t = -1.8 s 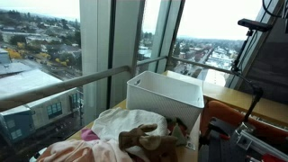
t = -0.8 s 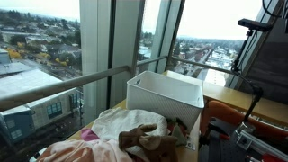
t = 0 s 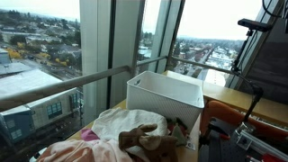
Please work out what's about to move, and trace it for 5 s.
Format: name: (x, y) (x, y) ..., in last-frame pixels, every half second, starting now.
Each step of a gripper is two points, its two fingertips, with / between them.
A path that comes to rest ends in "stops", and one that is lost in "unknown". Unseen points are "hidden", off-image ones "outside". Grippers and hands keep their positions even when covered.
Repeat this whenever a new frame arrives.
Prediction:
gripper: outside outside outside outside outside outside outside (272, 33)/outside (194, 34)/(191, 18) (141, 62)/(121, 65) (144, 70)/(126, 77)

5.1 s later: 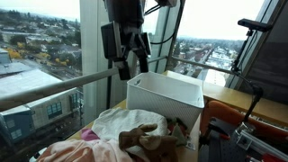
brown plush animal: (149, 144) (149, 144) (149, 144) (148, 147) (148, 148) (150, 131) (155, 102) (160, 73) (159, 81) (158, 89) (155, 92)
gripper: (145, 73)/(127, 80) (143, 78)/(126, 86) (148, 95)/(136, 110) (151, 126)/(147, 145) (156, 146)/outside (154, 140)/(154, 145) (159, 89)/(158, 91) (164, 68)/(163, 69) (162, 88)/(161, 89) (163, 92)/(161, 94) (162, 80)/(156, 86)

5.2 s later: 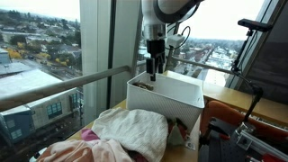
white knitted cloth: (133, 131) (133, 131) (133, 131) (133, 131) (130, 125) (135, 93) (143, 52) (158, 18) (169, 17) (167, 45) (165, 70)
pink shirt: (115, 142) (115, 142) (115, 142) (115, 142) (117, 140) (127, 112) (140, 75) (156, 41) (167, 38) (167, 63) (167, 83)
dark blue garment: hidden hidden hidden hidden (125, 136) (130, 115) (136, 85) (149, 59) (162, 53) (162, 69) (159, 83)
gripper: (161, 73)/(154, 81) (150, 89)/(144, 101) (147, 124)/(147, 145) (150, 141)/(154, 160) (147, 136)/(148, 142) (141, 101)/(141, 103) (151, 47)/(151, 49) (175, 4)/(174, 4) (186, 3)/(185, 3) (176, 42)/(175, 42) (175, 64)/(175, 64)

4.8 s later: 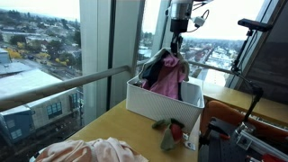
white knitted cloth: (165, 66) (166, 77) (169, 91) (169, 91) (169, 91) (169, 91) hidden hidden hidden (169, 91) (169, 91)
pink shirt: (166, 80) (167, 86) (160, 93) stops
dark blue garment: (160, 82) (158, 85) (158, 88) (158, 88) (158, 88) (158, 88) (158, 88) (158, 88) hidden hidden (158, 88)
red plush radish with green leaves: (171, 133) (171, 133) (171, 133) (171, 133) (171, 133) (171, 133) (171, 133) (171, 133) (167, 130) (163, 115) (160, 89)
gripper: (175, 58)/(175, 59) (175, 67)/(174, 69) (175, 55)/(172, 60) (176, 76)/(180, 89) (180, 114)/(196, 133) (174, 128)/(195, 144) (165, 128)/(186, 138) (161, 124)/(180, 132) (164, 124)/(174, 128) (162, 121)/(165, 122) (158, 94)/(161, 95)

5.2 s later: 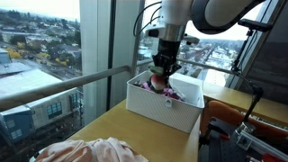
red plush radish with green leaves: (159, 79) (163, 78) (167, 77) (167, 80) (164, 85) (161, 90) stops
peach garment: (91, 153) (91, 153) (91, 153) (91, 153) (91, 153) (91, 153) (91, 153) (91, 153) (91, 154) (94, 153) (103, 141)
gripper: (161, 79)/(163, 81) (169, 65)/(171, 67) (171, 72)/(175, 75) (162, 72)/(172, 79) (150, 73)/(168, 84) (139, 95)/(163, 108) (122, 106)/(144, 117) (105, 126)/(126, 137) outside outside (122, 142)/(122, 143)

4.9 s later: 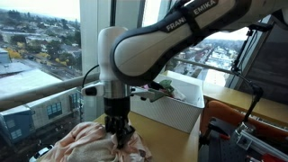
red plush radish with green leaves: (161, 90) hidden hidden hidden (169, 92) (170, 93) (170, 94) (170, 95) stops
peach garment: (100, 145) (126, 115) (151, 86) (164, 73) (176, 61) (180, 57) (179, 58) (175, 70) (172, 84) (171, 89) (171, 89)
beige towel: (94, 152) (114, 109) (134, 66) (148, 50) (162, 34) (166, 32) (165, 38) (158, 57) (153, 76) (151, 83) (151, 83)
gripper: (120, 149)/(120, 150) (137, 102)/(137, 102) (155, 59)/(155, 59) (179, 21)/(179, 21) (184, 20)/(184, 20) (187, 15)/(187, 15) (184, 20)/(184, 20) (175, 45)/(176, 45) (172, 42)/(176, 45) (166, 50)/(178, 55) (170, 93)/(188, 105)

